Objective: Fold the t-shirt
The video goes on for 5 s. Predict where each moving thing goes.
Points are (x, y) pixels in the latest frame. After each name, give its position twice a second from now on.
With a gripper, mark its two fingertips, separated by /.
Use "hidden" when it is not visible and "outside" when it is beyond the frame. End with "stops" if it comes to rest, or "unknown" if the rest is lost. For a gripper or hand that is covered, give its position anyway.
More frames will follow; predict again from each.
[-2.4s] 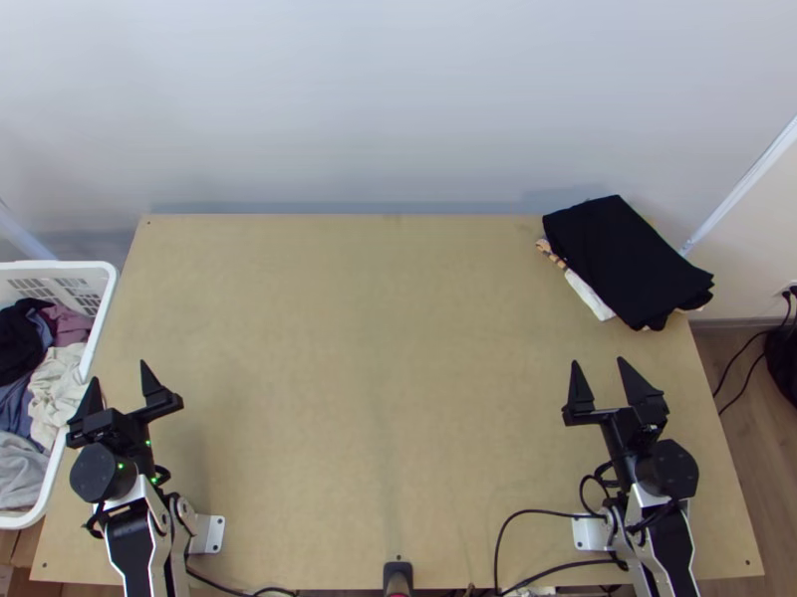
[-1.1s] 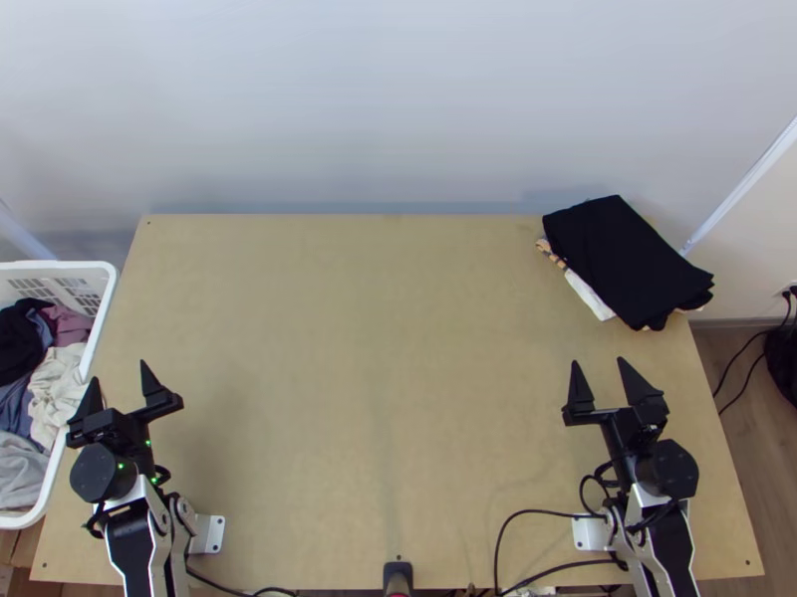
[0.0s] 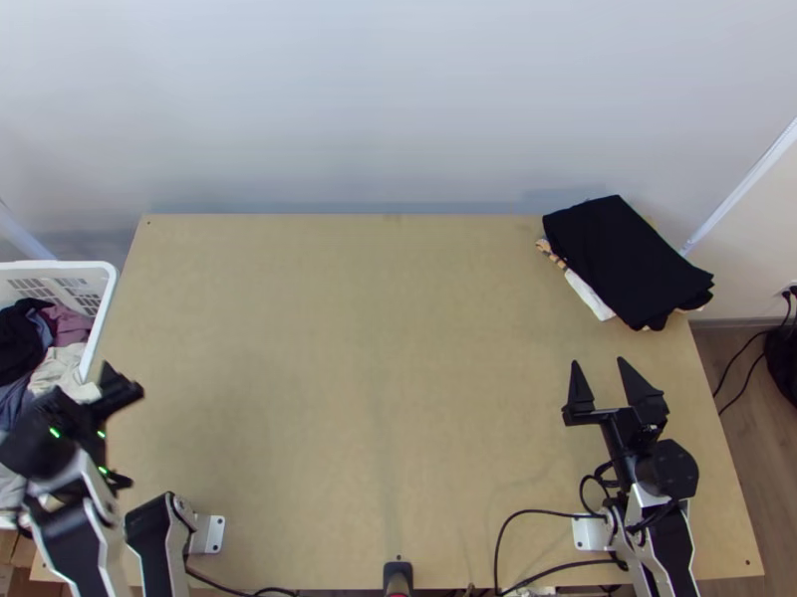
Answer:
cream t-shirt: (60, 391) (64, 400) (65, 402) (66, 403) (64, 404) (39, 400) (22, 391) (22, 396) (92, 340) (198, 326) (290, 340)
robot's left gripper: (87, 371)/(87, 371) (34, 370)/(34, 370) (58, 407)/(58, 407) (44, 409)/(44, 409) (54, 411)/(54, 411) outside outside outside outside (247, 176)/(247, 176) (448, 262)/(448, 262)

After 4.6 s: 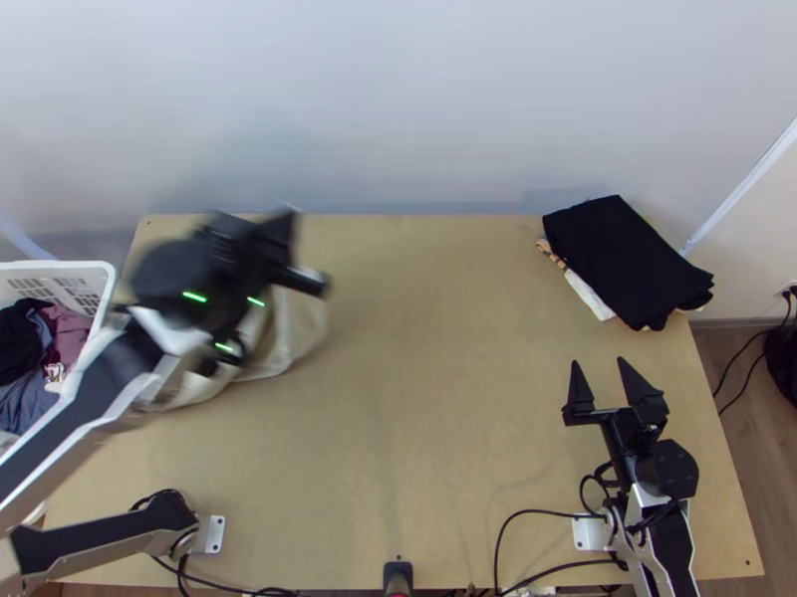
cream t-shirt: (230, 336) (305, 341) (380, 351) (353, 354) (347, 354) stops
robot's left gripper: (299, 203)/(299, 203) (483, 263)/(483, 263) (519, 243)/(519, 243) (334, 294)/(334, 294) (305, 348)/(305, 348) (275, 334)/(275, 334) (200, 313)/(200, 313) (185, 311)/(185, 311) (179, 311)/(179, 311) (192, 306)/(192, 306) (175, 315)/(175, 315)
robot's right gripper: (598, 357)/(598, 357) (598, 357)/(598, 357) (598, 357)/(598, 357) (598, 357)/(598, 357) (598, 357)/(598, 357) (598, 357)/(598, 357) (598, 357)/(598, 357) (591, 358)/(591, 358) (591, 338)/(591, 338) (462, 266)/(462, 266) (319, 295)/(319, 295)

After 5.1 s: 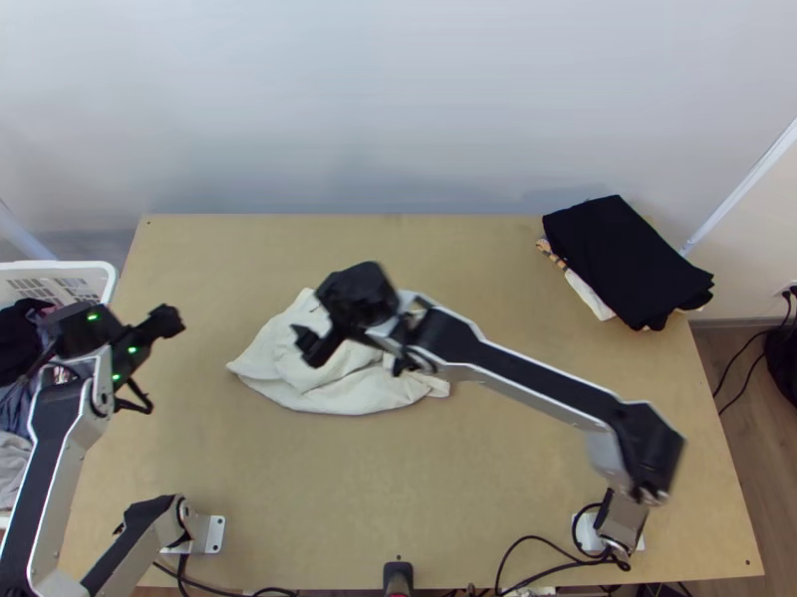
cream t-shirt: (346, 354) (346, 354) (346, 354) (346, 354) (346, 354) (346, 353) (351, 344) (372, 338) (397, 336) stops
robot's left gripper: (162, 316)/(162, 316) (142, 324)/(142, 324) (140, 323)/(140, 323) (131, 328)/(131, 328) (132, 329)/(132, 329) (149, 323)/(149, 323) (179, 306)/(179, 306) (207, 298)/(207, 298) (234, 296)/(234, 296) (269, 301)/(269, 301) (280, 314)/(280, 314)
robot's right gripper: (304, 303)/(304, 303) (288, 333)/(288, 333) (272, 350)/(272, 350) (271, 354)/(271, 354) (281, 354)/(281, 354) (288, 294)/(288, 294) (374, 242)/(374, 242) (479, 208)/(479, 208) (565, 208)/(565, 208) (572, 215)/(572, 215) (571, 212)/(571, 212)

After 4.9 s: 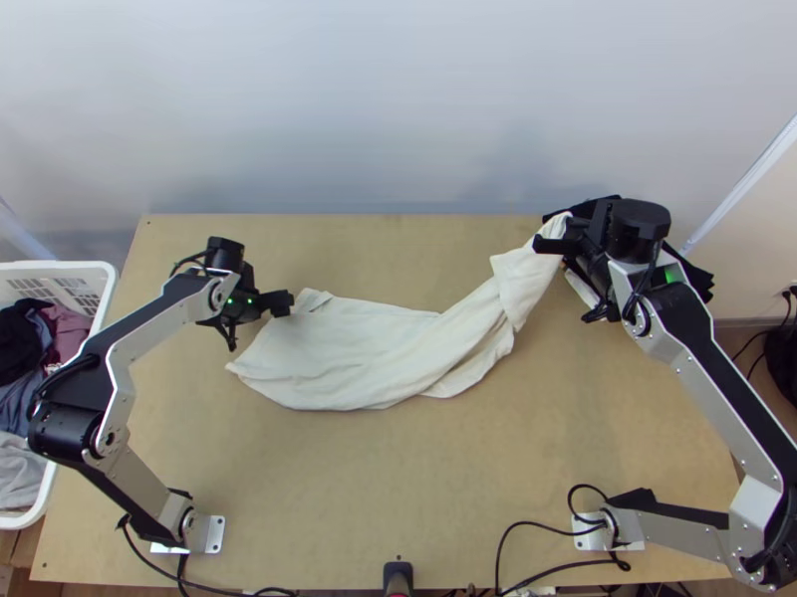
cream t-shirt: (401, 335) (401, 334) (390, 304) (383, 245) (384, 200) (404, 250) (398, 318) (380, 342) stops
robot's left gripper: (277, 311)/(277, 311) (282, 317)/(282, 317) (243, 247)/(243, 247) (185, 168)/(185, 168) (95, 104)/(154, 82) (147, 223)/(201, 209) (210, 339)/(258, 339) (244, 400)/(286, 414) (264, 405)/(264, 405) (280, 322)/(280, 322) (291, 289)/(291, 289)
robot's right gripper: (571, 213)/(571, 213) (572, 212)/(572, 212) (585, 210)/(585, 210) (591, 158)/(591, 158) (600, 84)/(600, 84) (594, 140)/(594, 140) (563, 255)/(563, 255) (545, 318)/(545, 318) (542, 329)/(542, 329) (542, 327)/(542, 327) (533, 312)/(533, 312)

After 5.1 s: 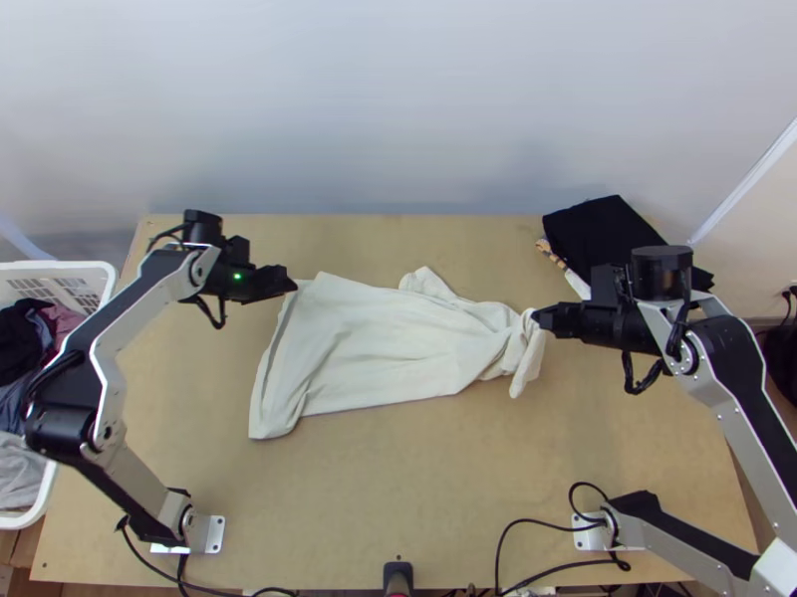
cream t-shirt: (380, 346) (379, 346) (379, 346) (376, 339) (371, 320) (365, 302) (360, 227) (364, 144) (396, 172) (376, 323) (371, 382)
robot's left gripper: (294, 290)/(294, 290) (308, 292)/(308, 292) (310, 290)/(310, 290) (312, 294)/(312, 294) (281, 277)/(281, 277) (233, 224)/(233, 224) (147, 119)/(147, 119) (85, 53)/(85, 53) (44, 86)/(44, 86) (66, 207)/(66, 207) (181, 308)/(212, 299)
robot's right gripper: (532, 311)/(532, 311) (528, 306)/(528, 306) (530, 305)/(530, 305) (534, 303)/(534, 303) (543, 300)/(543, 300) (552, 241)/(552, 241) (578, 139)/(578, 139) (624, 43)/(624, 43) (769, 84)/(769, 84) (704, 207)/(704, 207) (547, 285)/(547, 285)

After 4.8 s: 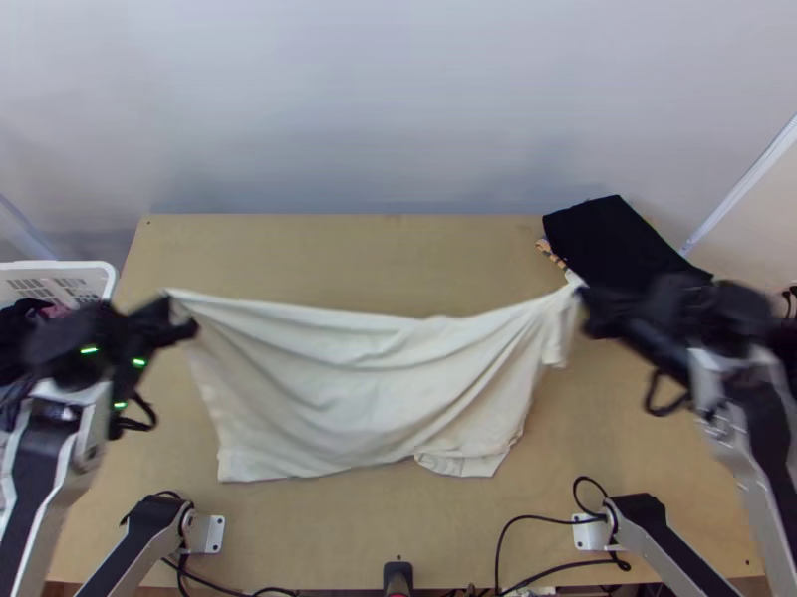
cream t-shirt: (374, 386) (366, 376) (365, 327) stops
robot's left gripper: (169, 291)/(169, 291) (208, 281)/(208, 281) (207, 240)/(241, 221) (229, 225)/(229, 225) (198, 193)/(198, 193) (182, 197)/(182, 197) (176, 206)/(176, 206) (169, 213)/(169, 213) (173, 345)/(173, 345) (191, 405)/(191, 405) (210, 409)/(210, 409)
robot's right gripper: (575, 282)/(575, 282) (524, 266)/(524, 266) (517, 220)/(517, 220) (527, 191)/(527, 191) (553, 258)/(553, 258) (523, 410)/(523, 410) (501, 405)/(501, 405) (486, 404)/(486, 404) stops

